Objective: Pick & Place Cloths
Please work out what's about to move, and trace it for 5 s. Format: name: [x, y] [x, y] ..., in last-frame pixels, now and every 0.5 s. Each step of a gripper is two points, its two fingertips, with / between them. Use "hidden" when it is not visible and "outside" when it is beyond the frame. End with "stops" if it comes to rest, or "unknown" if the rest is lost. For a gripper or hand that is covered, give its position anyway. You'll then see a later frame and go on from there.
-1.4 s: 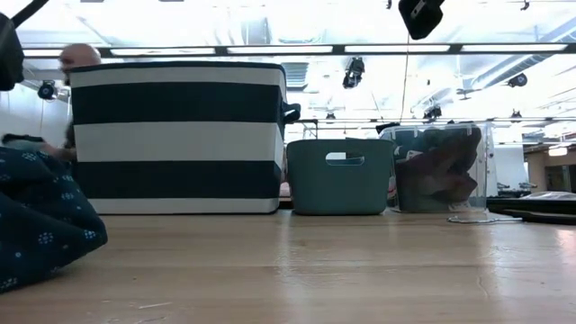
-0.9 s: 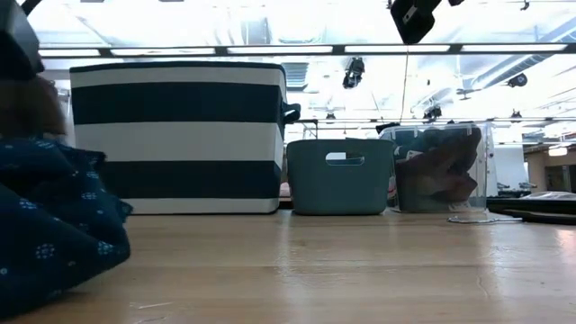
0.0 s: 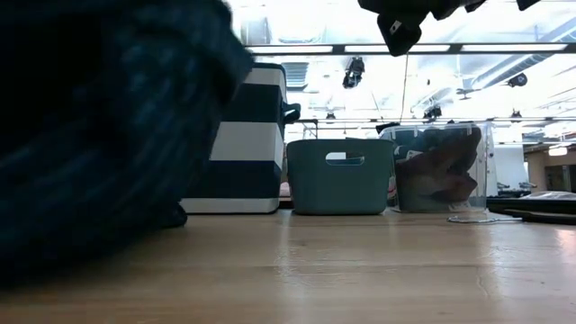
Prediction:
dark blue patterned cloth: [99, 126] [188, 92] [204, 69] [198, 49] [195, 64] [193, 91] [193, 115] hidden hidden hidden hidden
robot's left gripper: [129, 40]/[126, 35] outside outside outside outside [187, 17]/[191, 19] [185, 65]/[193, 63] [186, 73]/[204, 65] [204, 52]/[208, 48] [205, 5]/[205, 5] [161, 38]/[161, 38]
robot's right gripper: [360, 1]/[360, 1] outside [360, 0]/[360, 0] [361, 2]/[361, 2] [364, 13]/[364, 13] [363, 9]/[363, 9] [366, 17]/[366, 17] [365, 14]/[364, 14] [363, 14]/[363, 14] [361, 14]/[361, 14] [365, 5]/[364, 5]

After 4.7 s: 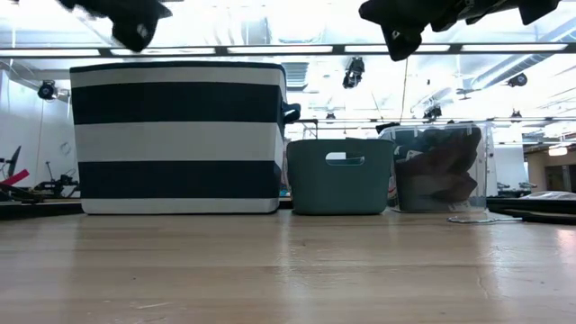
robot's left gripper: [178, 3]/[177, 2] [146, 44]/[146, 43] [120, 21]/[120, 20] [101, 23]/[100, 22] [106, 40]/[106, 39] [111, 59]/[110, 57] [112, 92]/[111, 91] stops
robot's right gripper: [361, 12]/[361, 12] outside [442, 4]/[442, 4] [476, 17]/[476, 17] [481, 57]/[481, 57] [475, 67]/[475, 67] stops

